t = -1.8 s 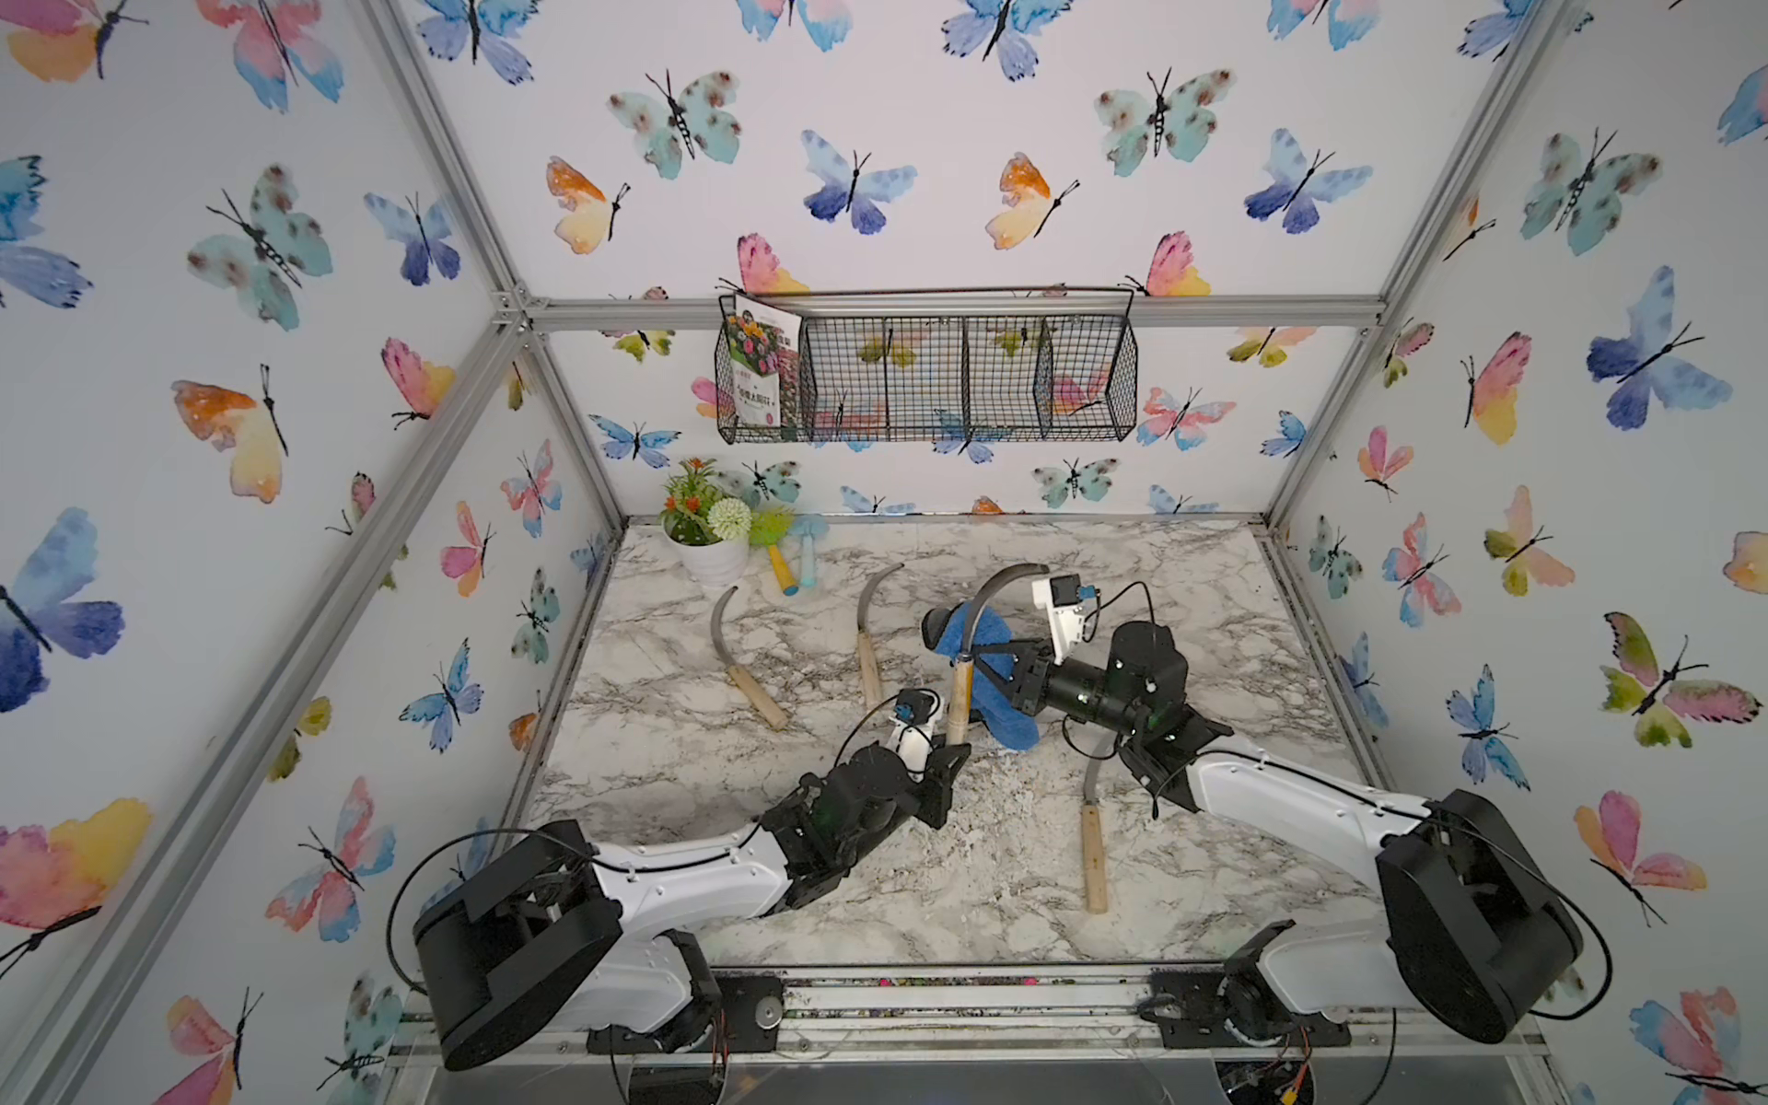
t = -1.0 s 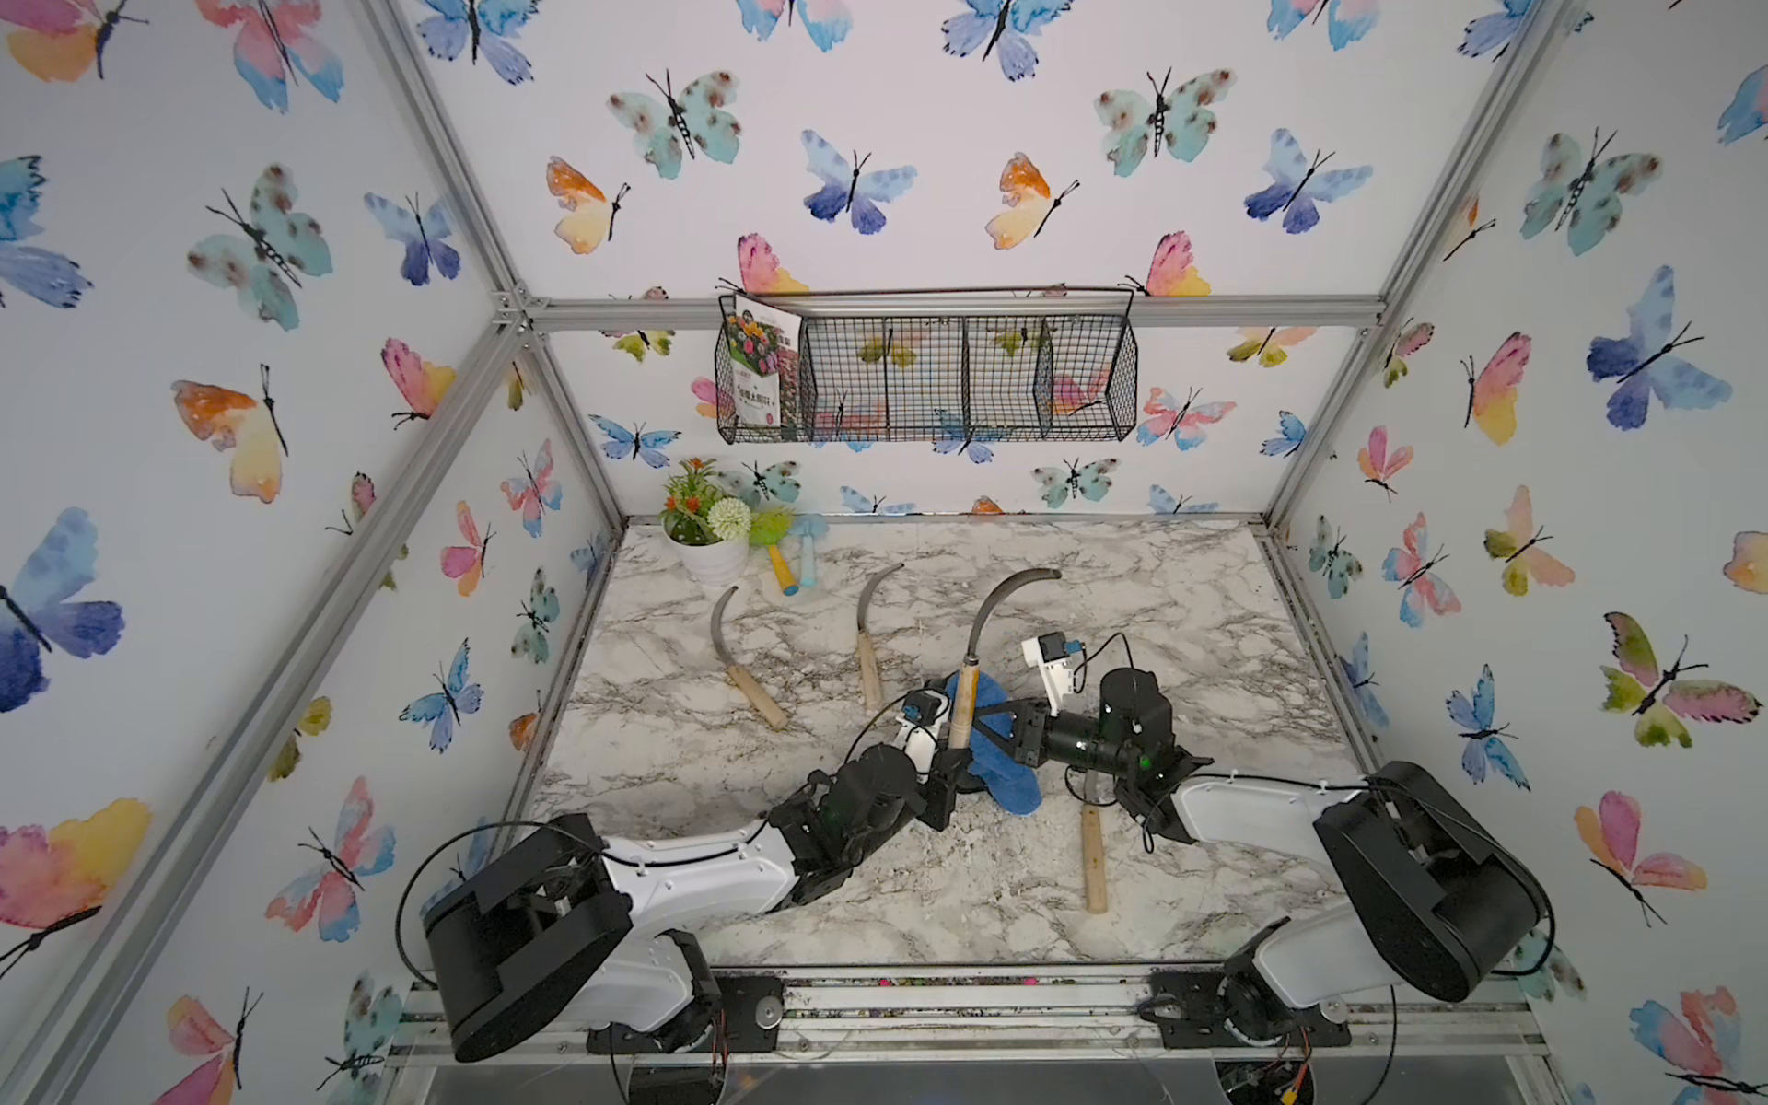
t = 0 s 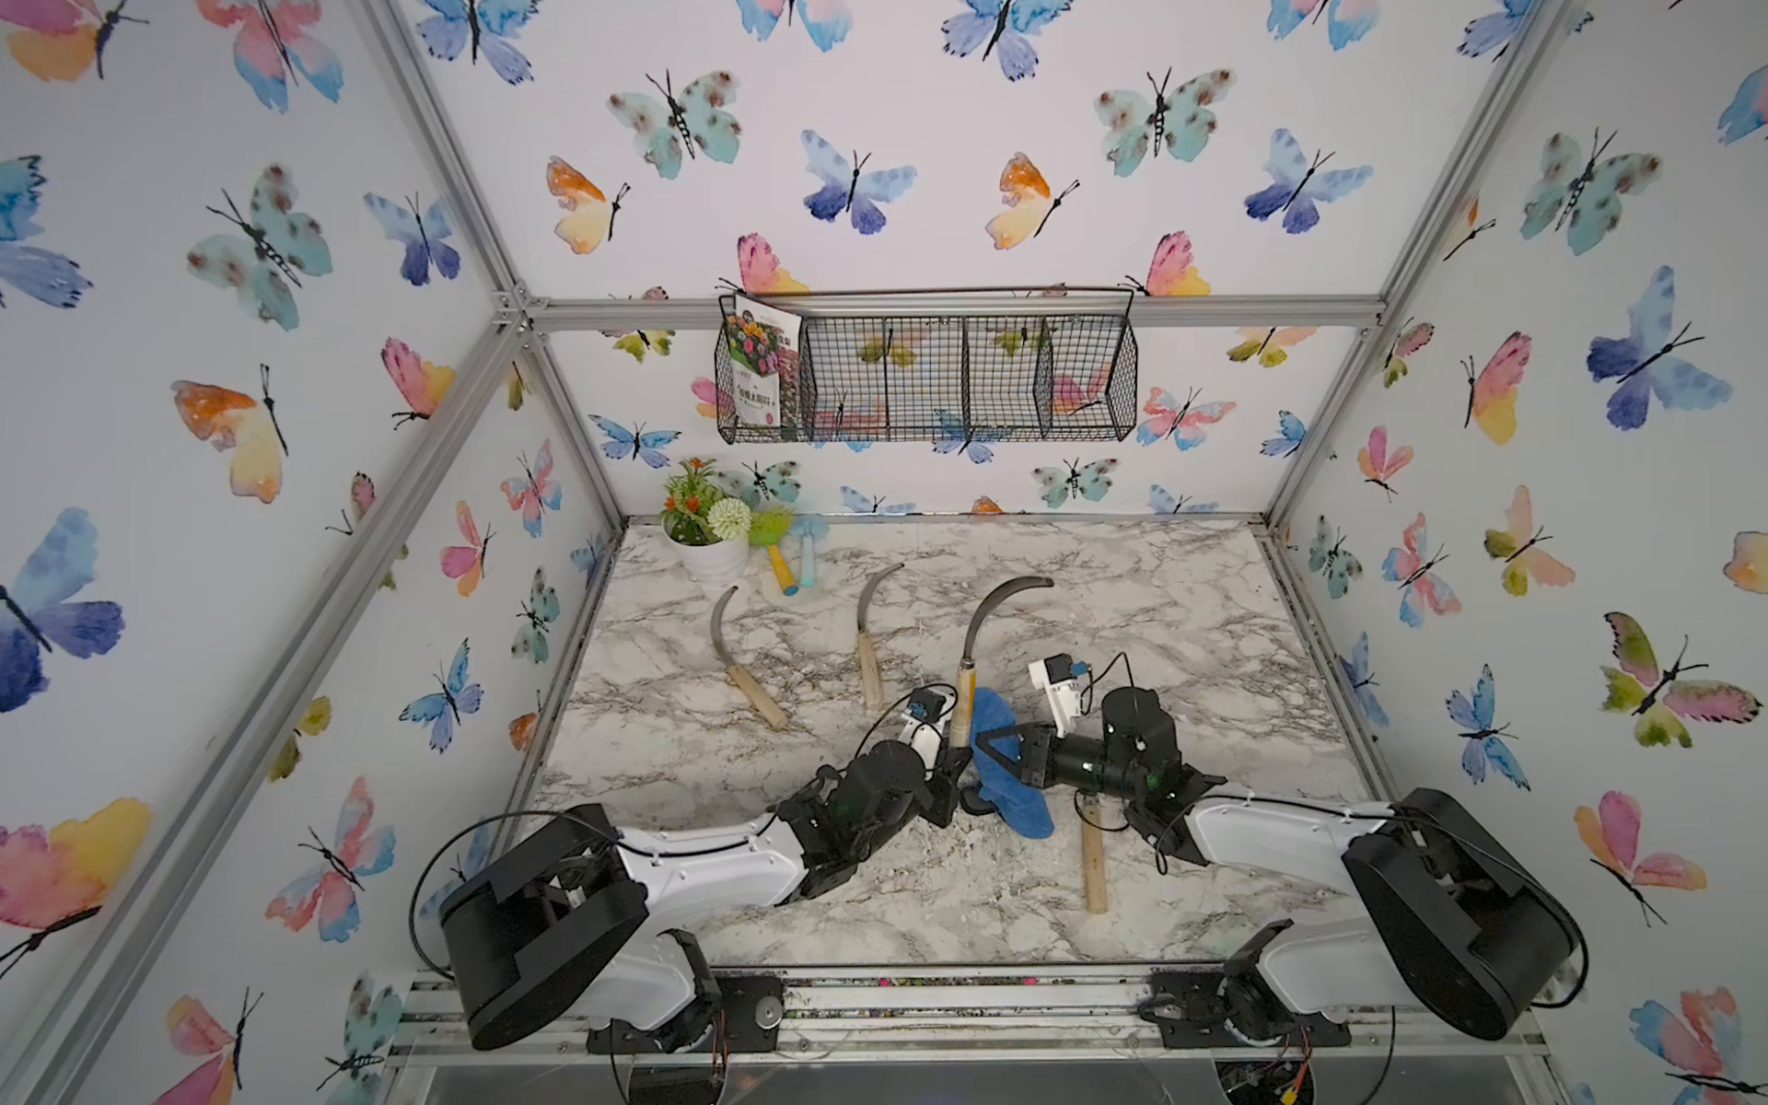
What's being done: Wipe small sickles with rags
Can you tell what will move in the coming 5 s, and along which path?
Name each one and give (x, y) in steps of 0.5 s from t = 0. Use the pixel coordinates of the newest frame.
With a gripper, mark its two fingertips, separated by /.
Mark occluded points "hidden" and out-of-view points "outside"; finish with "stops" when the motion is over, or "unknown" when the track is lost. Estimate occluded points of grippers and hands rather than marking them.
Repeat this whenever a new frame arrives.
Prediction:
wooden-handled sickle: (981, 660) (981, 658) (981, 659) (987, 660) (1002, 660) (1009, 662) stops
blue rag: (1005, 762) (1009, 723) (1007, 741) (1012, 759) (1017, 710) (1023, 678) (1033, 653) (1063, 624) (1050, 666) (1035, 685) (1034, 665)
robot's right gripper: (978, 740)/(980, 740) (987, 715)/(990, 714) (977, 697)/(980, 696) (976, 760)/(979, 759) (1002, 672)/(1004, 671) (998, 675)/(1001, 674) (1018, 636)/(1020, 634) (1069, 593)/(1071, 592) (1023, 669)/(1025, 669) (1046, 621)/(1047, 620) (1066, 605)/(1066, 603)

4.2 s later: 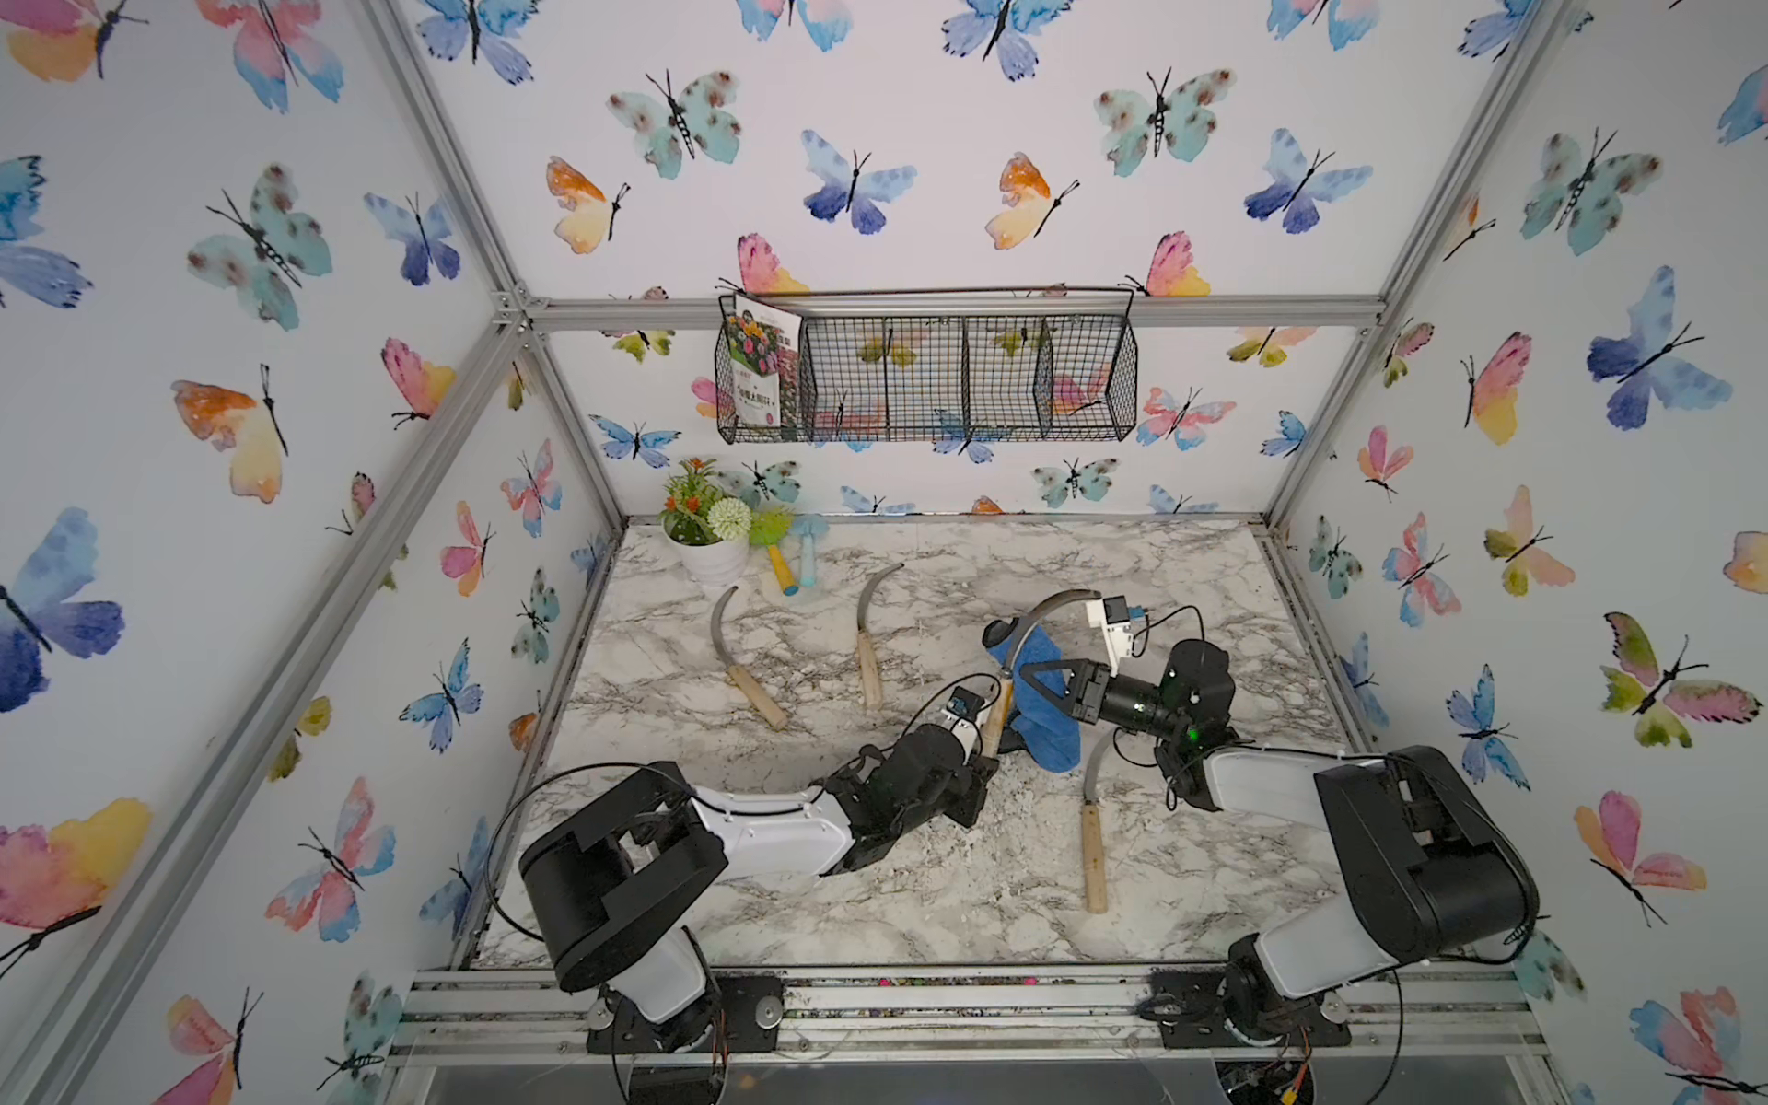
wooden-handled sickle: (1019, 666) (1018, 666) (1017, 666) (1017, 668) (1021, 665) (1006, 676) (1013, 668) (1008, 666) (1000, 614) (965, 631) (975, 644)
blue rag: (1036, 696) (1035, 677) (1033, 657) (1031, 636) (1047, 610) (998, 667) (1053, 622) (1141, 624) (1225, 681) (1244, 743) (1251, 749)
robot's left gripper: (981, 757)/(993, 764) (985, 753)/(997, 760) (984, 754)/(996, 761) (982, 754)/(994, 761) (986, 751)/(998, 757) (979, 760)/(991, 767) (983, 756)/(995, 762) (970, 747)/(983, 753) (978, 728)/(992, 729) (941, 745)/(954, 746) (951, 710)/(963, 714)
robot's right gripper: (1020, 671)/(1021, 671) (1081, 589)/(1081, 587) (1018, 638)/(1018, 637) (1011, 624)/(1012, 623) (1043, 585)/(1044, 584) (983, 650)/(984, 650) (1055, 581)/(1055, 580) (1140, 597)/(1140, 596) (1225, 650)/(1229, 652) (1241, 709)/(1247, 712) (1248, 712)/(1254, 716)

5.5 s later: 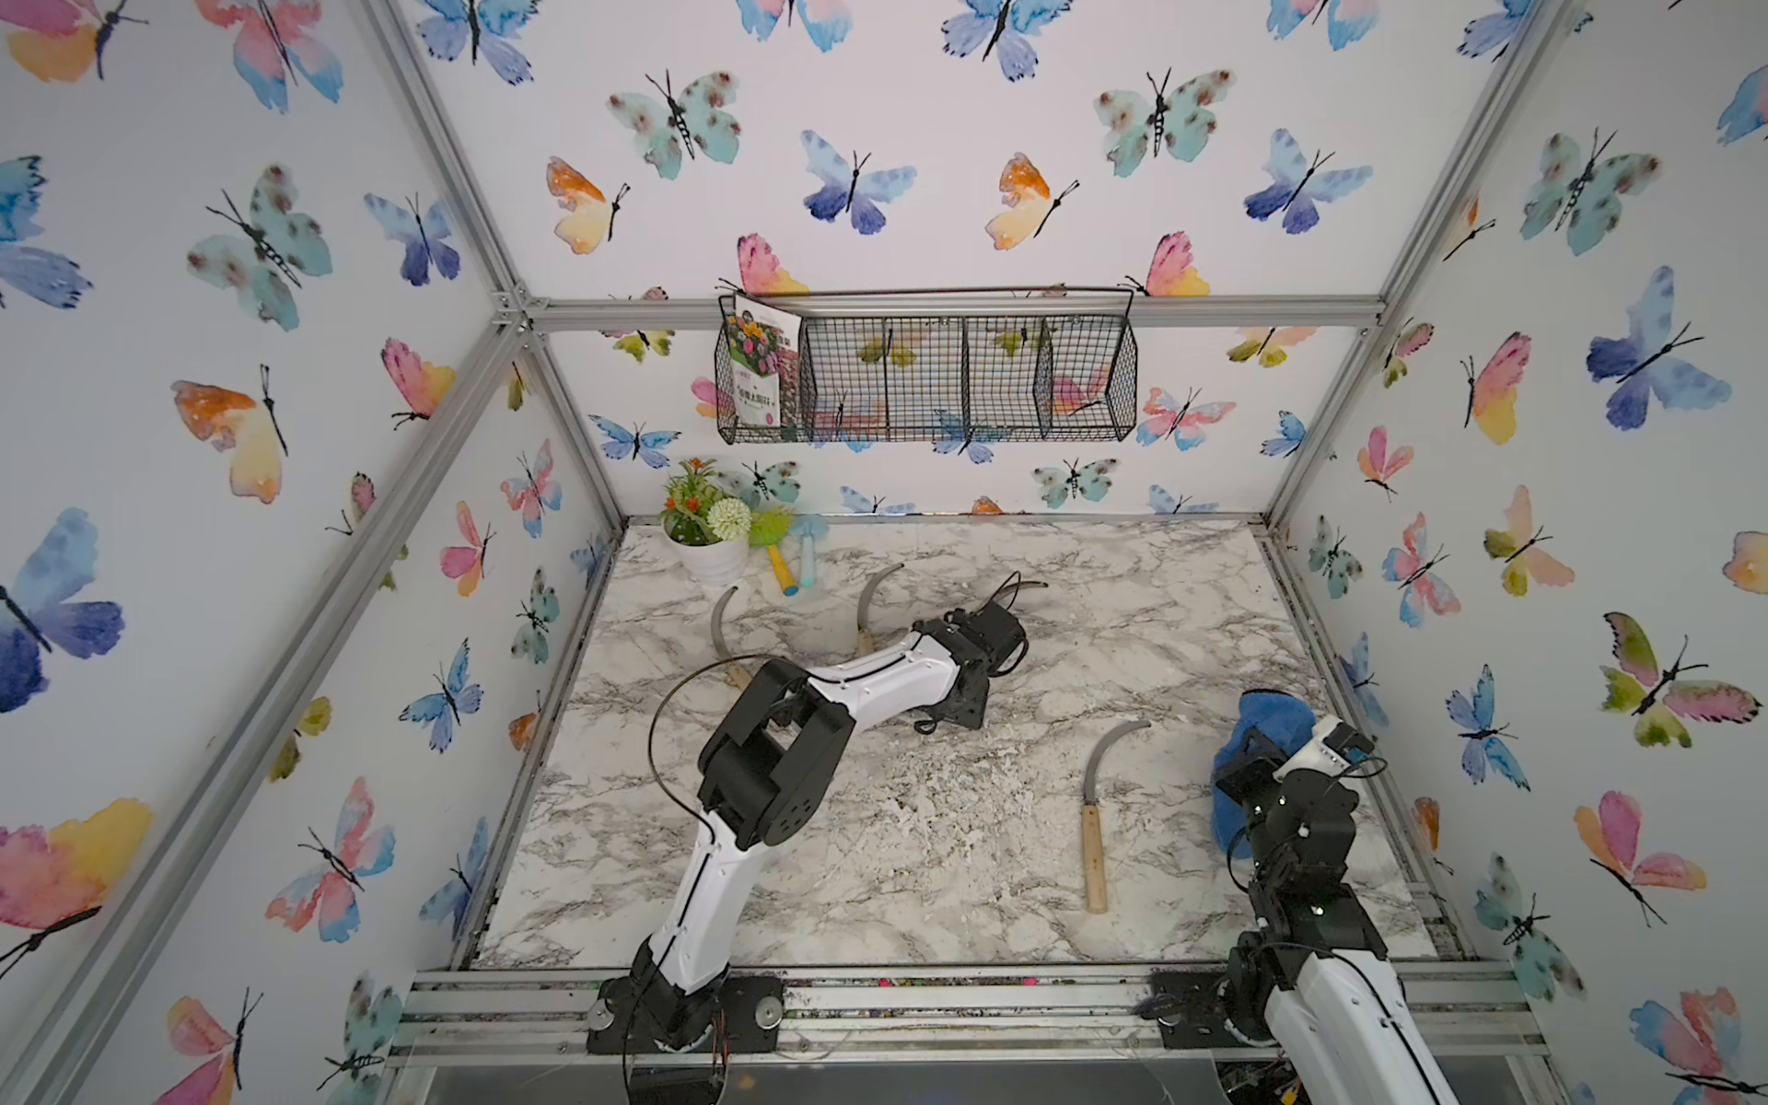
wooden-handled sickle: (1097, 820) (1097, 820) (1097, 820) (1098, 817) (1099, 814) (1100, 812) (1098, 810) (1070, 779) (1033, 732) stops
blue rag: (1257, 765) (1257, 760) (1257, 760) (1257, 760) (1257, 760) (1257, 760) (1257, 760) (1236, 738) (1148, 708) (1066, 719) (1071, 736)
robot's left gripper: (918, 696)/(963, 709) (987, 721)/(1069, 744) (1033, 843)/(1109, 867) (1050, 877)/(1111, 896) (1048, 878)/(1091, 888) (1055, 880)/(1087, 890) (1061, 881)/(1085, 889) (1037, 876)/(1051, 882) (972, 766)/(986, 773) (971, 760)/(982, 771) (990, 746)/(1000, 758)
robot's right gripper: (1254, 732)/(1259, 736) (1256, 728)/(1261, 732) (1255, 727)/(1261, 731) (1253, 727)/(1259, 731) (1253, 726)/(1258, 730) (1253, 725)/(1258, 730) (1253, 725)/(1258, 729) (1235, 718)/(1240, 722) (1101, 678)/(1107, 679) (1050, 687)/(1057, 687) (1047, 707)/(1054, 707)

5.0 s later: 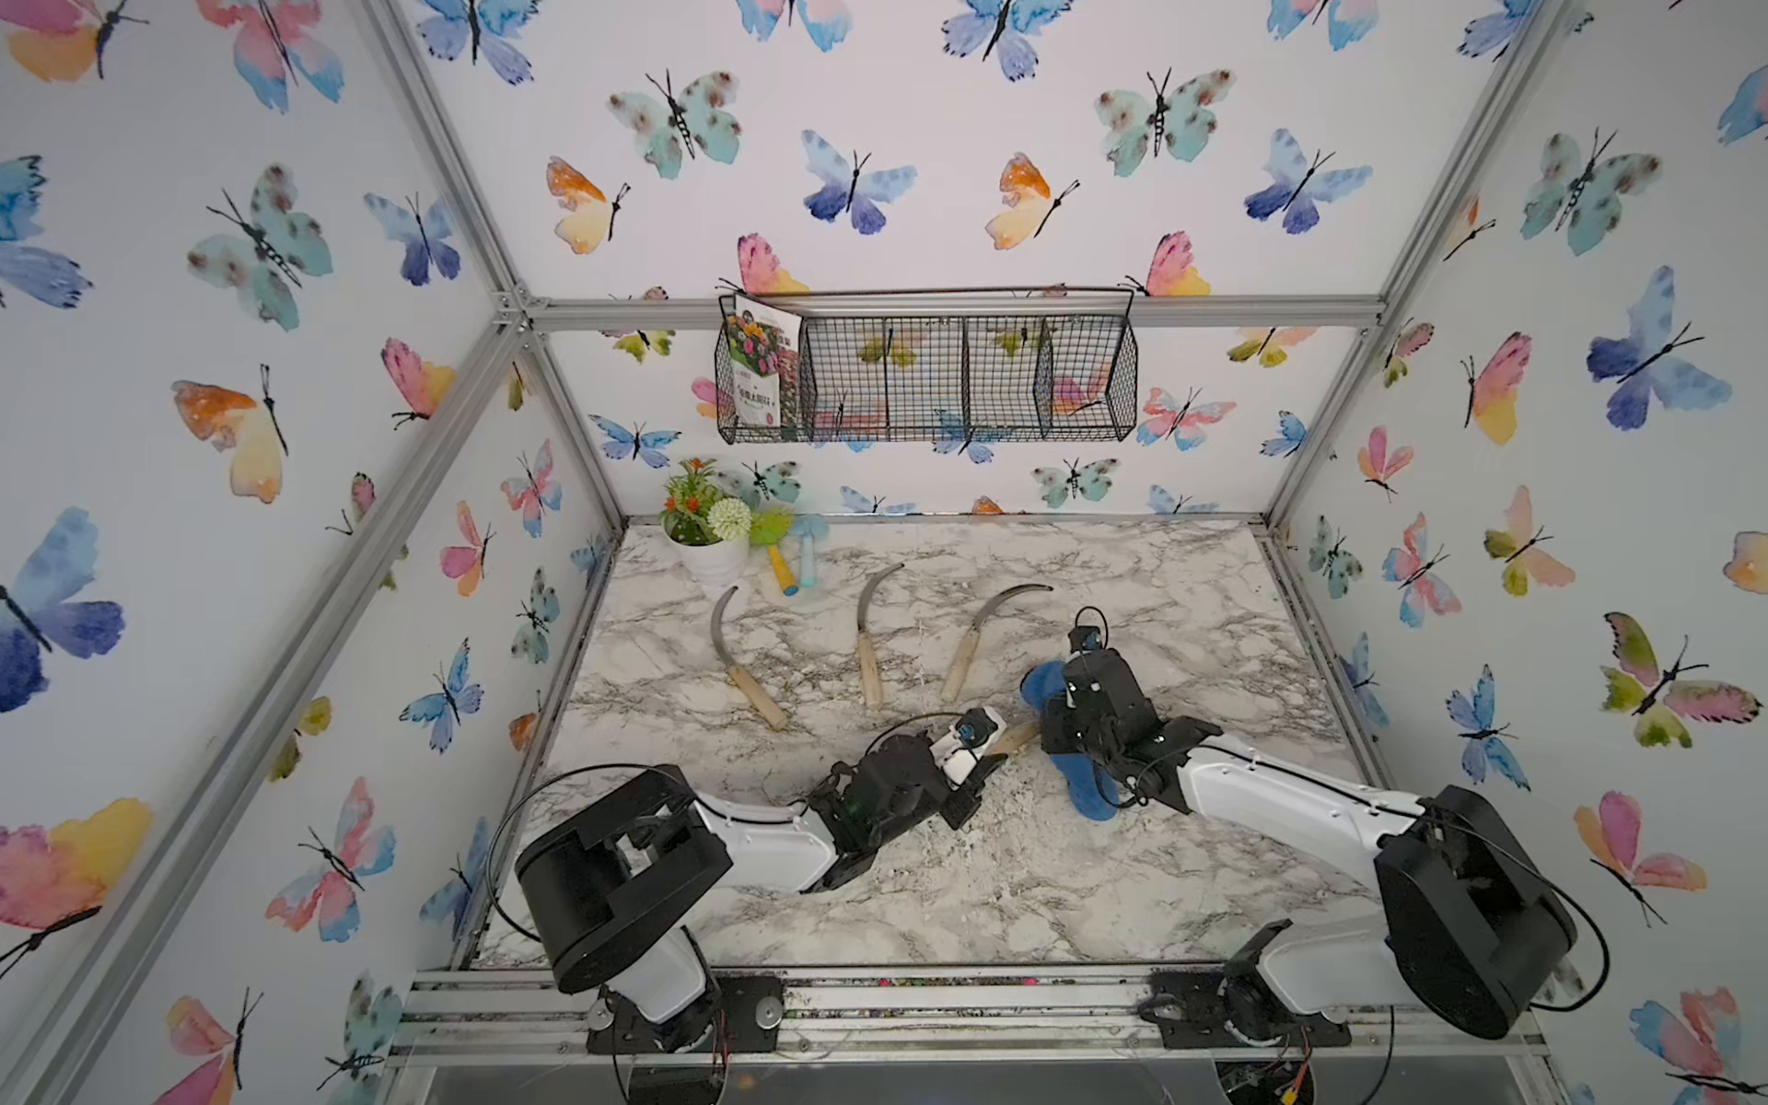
blue rag: (1072, 738) (1039, 751) (1028, 762) (1039, 766) (1025, 768) (1042, 765) (1033, 768) (1015, 771) (1016, 771) (1019, 771) (1050, 771)
robot's right gripper: (1047, 707)/(1054, 707) (1009, 724)/(1015, 723) (1002, 735)/(1008, 734) (1027, 732)/(1033, 731) (981, 749)/(986, 747) (1056, 727)/(1062, 727) (978, 749)/(984, 747) (1020, 734)/(1027, 733) (994, 744)/(1000, 742) (978, 750)/(984, 748) (1040, 736)/(1046, 736)

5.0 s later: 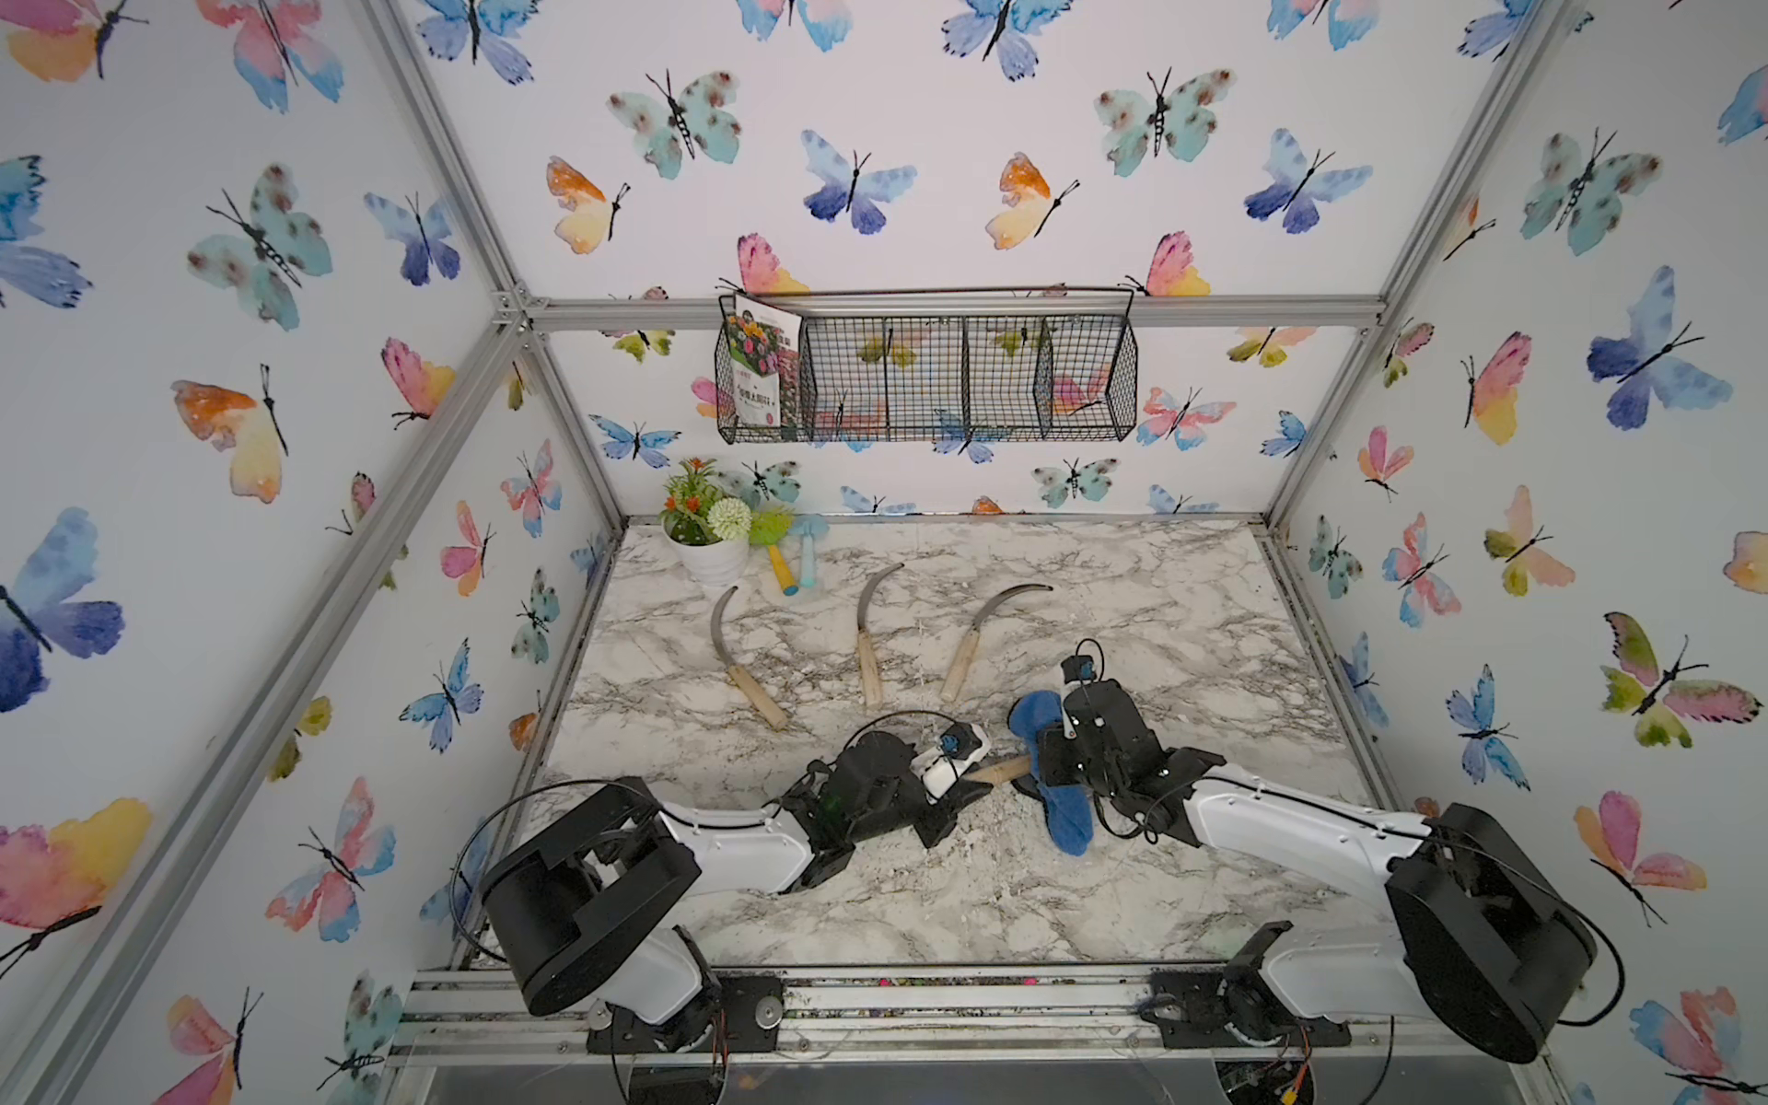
wooden-handled sickle: (1036, 760) (1028, 760) (1008, 765) (989, 735) (961, 722) (982, 749) stops
blue rag: (1052, 771) (1011, 776) (1030, 771) (1077, 769) (1133, 773) (1130, 777) (1101, 744) (1052, 738) (1020, 735) (1052, 742) (1028, 739)
robot's left gripper: (978, 770)/(986, 783) (973, 775)/(980, 787) (959, 775)/(968, 788) (933, 745)/(943, 757) (917, 739)/(929, 750) (926, 779)/(935, 793) stops
robot's right gripper: (1041, 736)/(1047, 736) (974, 752)/(980, 750) (1014, 738)/(1019, 738) (1059, 724)/(1065, 725) (1144, 734)/(1151, 737) (1122, 742)/(1129, 745) (1075, 712)/(1081, 714) (1022, 701)/(1028, 702) (983, 712)/(989, 712) (1051, 718)/(1057, 719) (973, 716)/(979, 715)

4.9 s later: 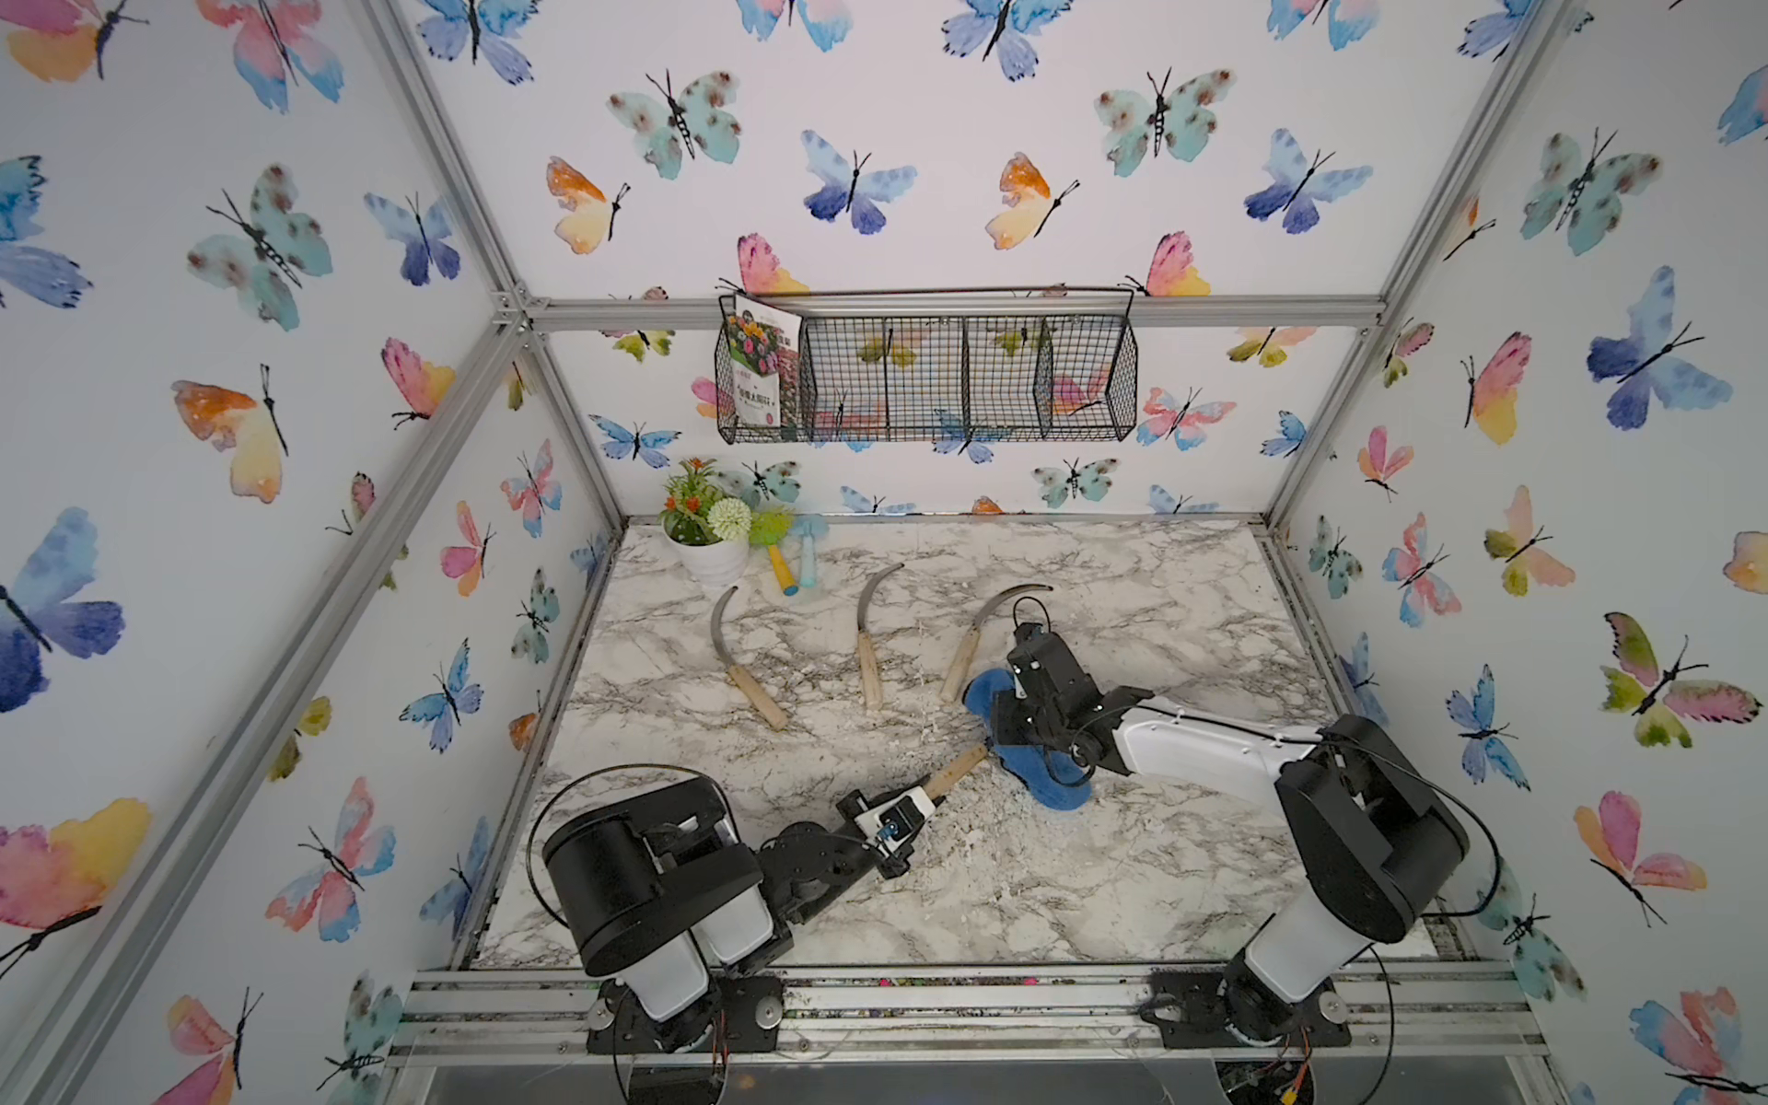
wooden-handled sickle: (989, 754) (989, 754) (989, 754) (989, 754) (992, 760) (997, 757) (990, 732) (994, 712) (1045, 708) (1084, 720) (1093, 724)
blue rag: (1030, 738) (1019, 743) (1055, 743) (1014, 740) (1044, 751) (1064, 754) (1093, 768) (1109, 781) (1071, 791) stops
robot's left gripper: (929, 781)/(938, 795) (928, 783)/(937, 797) (929, 783)/(938, 797) (929, 783)/(938, 796) (929, 787)/(938, 800) (934, 778)/(944, 791) (911, 709)/(923, 718) (932, 704)/(942, 711) (962, 694)/(971, 699) (1012, 734)/(1022, 740) (1024, 758)/(1034, 765)
robot's right gripper: (992, 713)/(998, 713) (988, 716)/(994, 716) (1054, 718)/(1060, 719) (976, 717)/(982, 716) (1042, 726)/(1048, 726) (1069, 724)/(1075, 726) (1119, 725)/(1125, 727) (1101, 750)/(1107, 751) (1040, 764)/(1046, 764) stops

